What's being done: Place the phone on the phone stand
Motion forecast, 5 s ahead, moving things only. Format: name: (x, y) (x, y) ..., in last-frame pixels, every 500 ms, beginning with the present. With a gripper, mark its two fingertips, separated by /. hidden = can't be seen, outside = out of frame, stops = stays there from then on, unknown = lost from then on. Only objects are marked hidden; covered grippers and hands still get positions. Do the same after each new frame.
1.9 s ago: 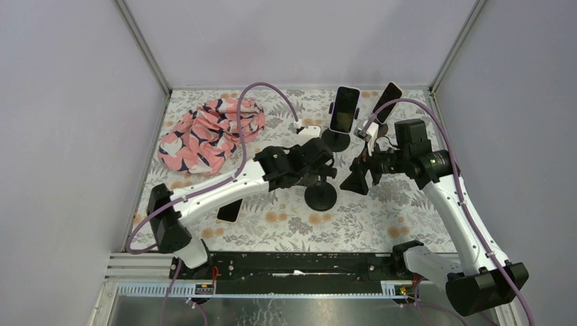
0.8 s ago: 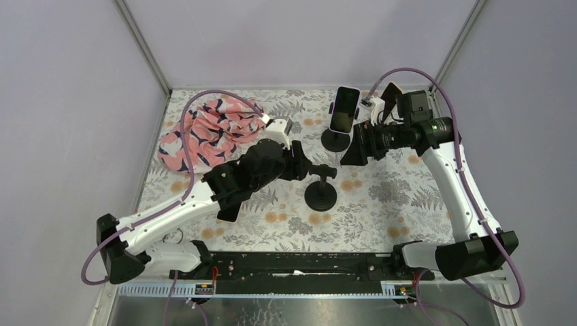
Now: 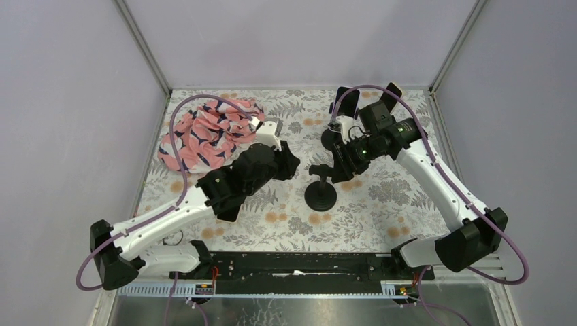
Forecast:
black round-base phone stand: (321, 188) (327, 182) (337, 177) (339, 175) (339, 175) (339, 174) (340, 178) (338, 181) (336, 182) stops
robot's left gripper: (294, 159)/(299, 159) (300, 167)/(304, 167) (309, 167)/(316, 169) (318, 178)/(325, 181) (315, 175)/(322, 178) (328, 177)/(337, 179) (333, 171)/(347, 171) (335, 169)/(347, 166) (333, 166)/(343, 164) (329, 164)/(340, 162) (332, 164)/(338, 164)
robot's right gripper: (333, 181)/(341, 175) (341, 166)/(348, 162) (350, 162)/(362, 151) (362, 165)/(371, 142) (354, 155)/(358, 140) (354, 149)/(356, 142) (355, 152)/(356, 150) (356, 154)/(357, 153) (352, 155)/(354, 154) (352, 156)/(353, 155) (349, 160)/(354, 155)

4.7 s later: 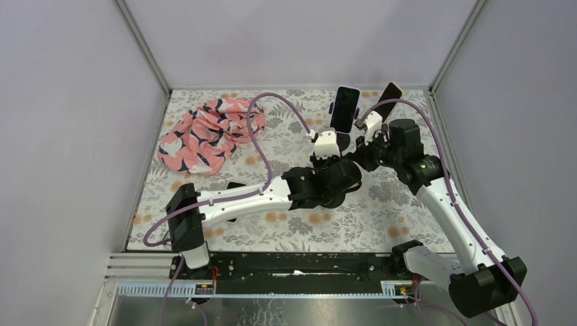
black round-base phone stand: (334, 182) (332, 183) (330, 183) (329, 184) (327, 183) (325, 183) (324, 183) (322, 183) (320, 182) (318, 181) (315, 181)
robot's left gripper: (332, 164)/(339, 163) (331, 165)/(337, 165) (329, 166)/(335, 166) (327, 166)/(333, 166) (326, 166)/(332, 165) (325, 165)/(330, 165) (322, 162)/(328, 163) (321, 164)/(327, 165) (320, 163)/(325, 164) (315, 164)/(321, 165) (309, 163)/(314, 163)
robot's right gripper: (352, 156)/(353, 155) (344, 166)/(357, 154) (350, 158)/(369, 140) (343, 172)/(354, 160) (342, 165)/(349, 156) (341, 166)/(346, 159) (341, 164)/(342, 163) (339, 165)/(341, 162) (339, 163)/(339, 163) (337, 162)/(337, 161) (332, 162)/(332, 161)

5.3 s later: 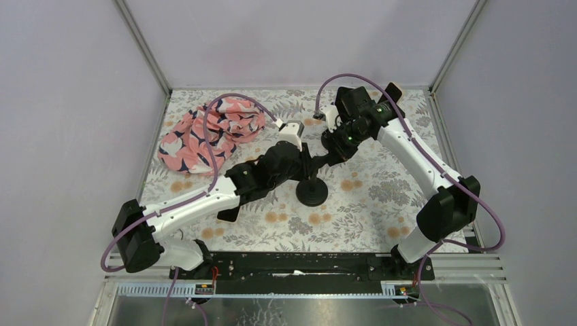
robot's left gripper: (309, 163)/(314, 164) (309, 163)/(314, 164) (305, 162)/(311, 163) (307, 163)/(312, 164) (307, 167)/(312, 168) (307, 164)/(312, 166) (300, 161)/(317, 168) (265, 162)/(289, 170) (234, 174)/(260, 179) (223, 176)/(246, 183) (224, 184)/(247, 188)
robot's right gripper: (333, 162)/(333, 161) (336, 160)/(336, 160) (333, 160)/(334, 159) (334, 162)/(335, 162) (332, 170)/(333, 168) (332, 177)/(338, 168) (341, 177)/(350, 163) (344, 194)/(351, 177) (343, 204)/(350, 184) stops

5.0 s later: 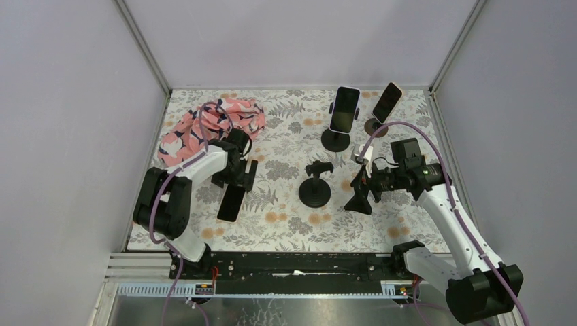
black phone in cream case: (232, 202) (235, 200) (249, 193) (268, 184) (309, 167) (318, 166) (318, 187) (322, 215) (325, 220) stops
robot's left gripper: (224, 186)/(247, 189) (225, 192)/(247, 194) (231, 188)/(250, 187) (259, 174)/(276, 174) (300, 151)/(318, 156) (325, 133)/(349, 138) (330, 132)/(331, 132) (318, 143)/(322, 144) (300, 203)/(320, 214) (296, 223)/(312, 223) (314, 224)/(320, 222)
robot's right gripper: (345, 207)/(351, 185) (345, 208)/(351, 186) (345, 209)/(350, 186) (341, 185)/(348, 163) (325, 180)/(330, 159) (328, 173)/(336, 152) (332, 176)/(338, 156) (335, 181)/(342, 163) (345, 183)/(356, 166) (346, 188)/(356, 172) (346, 187)/(355, 172)

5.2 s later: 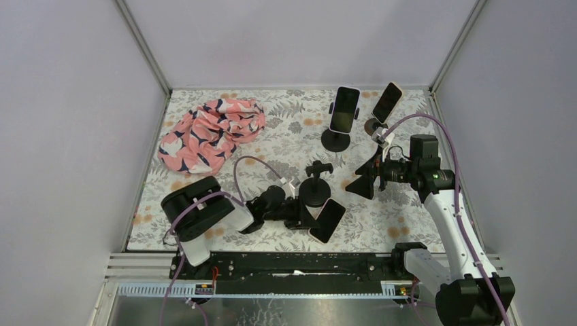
black phone in cream case: (327, 221) (332, 217) (328, 209) (332, 205) (340, 178) (334, 136) (334, 134) (332, 140) (322, 160) (327, 173) (327, 177)
robot's left gripper: (317, 225)/(320, 224) (321, 221)/(321, 221) (315, 211)/(315, 211) (320, 203)/(320, 203) (287, 177)/(300, 201) (309, 161)/(317, 174) (318, 139)/(319, 143) (319, 135)/(319, 136) (313, 150)/(313, 152) (325, 162)/(325, 163) (312, 163)/(314, 180)
robot's right gripper: (346, 187)/(356, 171) (349, 195)/(355, 174) (349, 211)/(347, 182) (337, 207)/(337, 205) (342, 184)/(342, 182) (335, 141)/(335, 140) (336, 142)/(335, 140) (338, 156)/(335, 145) (336, 179)/(333, 154) (333, 186)/(329, 166) (331, 178)/(330, 175)

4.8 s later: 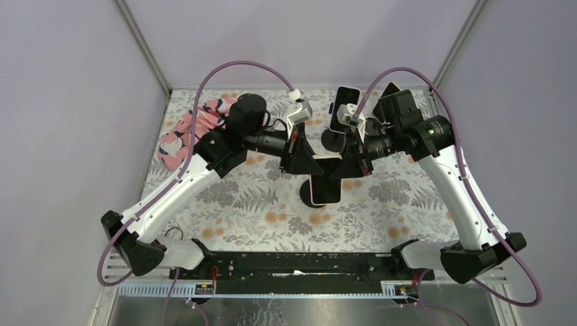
black phone in cream case: (325, 179) (332, 172) (331, 172) (330, 174) (329, 175) (329, 176) (329, 176) (329, 175) (331, 171) (334, 163) (340, 152)
robot's left gripper: (323, 166)/(323, 170) (309, 169)/(313, 190) (330, 179)/(330, 179) (327, 180)/(327, 181) (327, 182)/(327, 182) (327, 183)/(327, 183) (327, 183)/(327, 183) (327, 183)/(327, 183) (303, 164)/(311, 184) (294, 172)/(307, 191) (309, 172)/(322, 191)
robot's right gripper: (329, 176)/(328, 174) (336, 169)/(335, 166) (335, 167)/(335, 165) (332, 163)/(328, 146) (328, 168)/(326, 159) (329, 167)/(328, 165) (328, 167)/(328, 164) (328, 167)/(327, 164) (329, 165)/(329, 162) (328, 159)/(328, 156) (339, 146)/(338, 143)

